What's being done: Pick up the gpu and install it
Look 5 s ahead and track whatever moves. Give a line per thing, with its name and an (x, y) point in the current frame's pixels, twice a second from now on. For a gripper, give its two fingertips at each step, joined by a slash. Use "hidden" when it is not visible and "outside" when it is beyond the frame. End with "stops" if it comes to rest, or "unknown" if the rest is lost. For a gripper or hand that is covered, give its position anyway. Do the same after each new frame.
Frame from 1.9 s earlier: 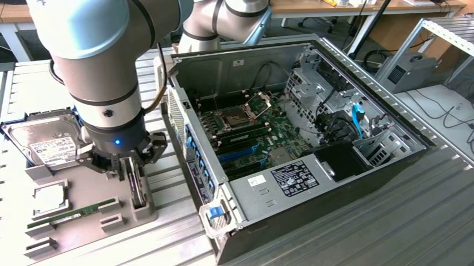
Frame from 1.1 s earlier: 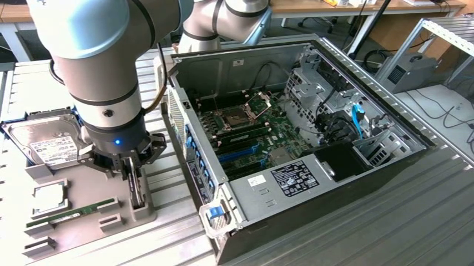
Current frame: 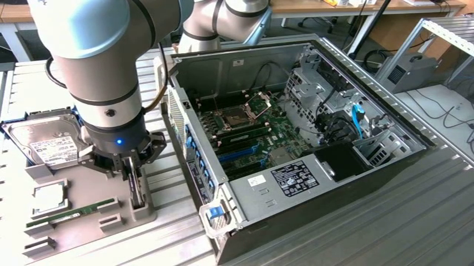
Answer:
graphics card: (133, 180) (133, 180) (133, 180) (133, 180) (132, 178) (132, 176) (131, 173) (130, 170) (129, 168) (128, 166) (127, 164)
gripper: (138, 171)/(128, 174) (138, 171)/(128, 174) (138, 171)/(128, 174) (138, 171)/(128, 173) (137, 168)/(127, 171) (136, 166)/(126, 168) (135, 162)/(125, 165) (134, 160)/(124, 163) (134, 158)/(123, 161) (133, 156)/(122, 158) (132, 154)/(122, 156)

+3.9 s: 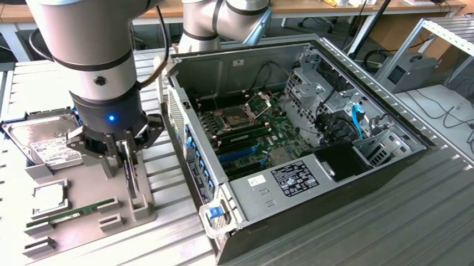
graphics card: (129, 168) (128, 166) (127, 164) (126, 162) (126, 161) (125, 159) (124, 156) (123, 154) (123, 152) (122, 150) (121, 148)
gripper: (134, 159)/(123, 161) (133, 156)/(123, 159) (132, 154)/(122, 157) (132, 152)/(121, 155) (131, 151)/(121, 153) (131, 149)/(120, 151) (130, 147)/(119, 149) (130, 145)/(118, 147) (129, 143)/(118, 145) (128, 140)/(117, 143) (127, 138)/(116, 140)

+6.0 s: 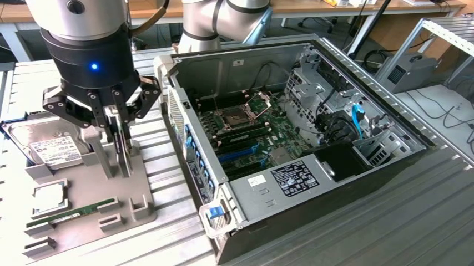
graphics card: (120, 143) (119, 139) (118, 136) (117, 133) (116, 130) (115, 127) (114, 124) (113, 121) (112, 118) (111, 116) (111, 114)
gripper: (126, 133)/(114, 135) (125, 131)/(113, 133) (124, 127)/(112, 130) (123, 125)/(111, 128) (122, 122)/(110, 124) (121, 119)/(109, 122) (121, 117)/(108, 119) (120, 114)/(107, 116) (119, 111)/(105, 114) stops

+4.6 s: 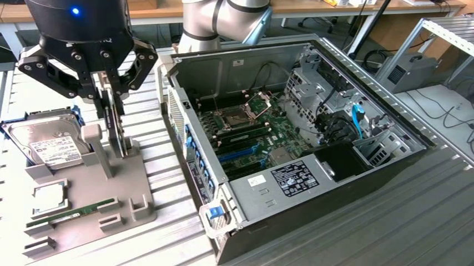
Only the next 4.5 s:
graphics card: (111, 115) (111, 113) (110, 111) (109, 109) (108, 106) (108, 104) (109, 103) (111, 103) (113, 102) (115, 102)
gripper: (118, 109)/(105, 111) (118, 108)/(104, 110) (117, 105)/(103, 107) (116, 103)/(103, 105) (116, 101)/(102, 104) (115, 99)/(101, 101) (115, 99)/(101, 101) (116, 99)/(101, 101) (119, 98)/(104, 100) (122, 97)/(108, 99)

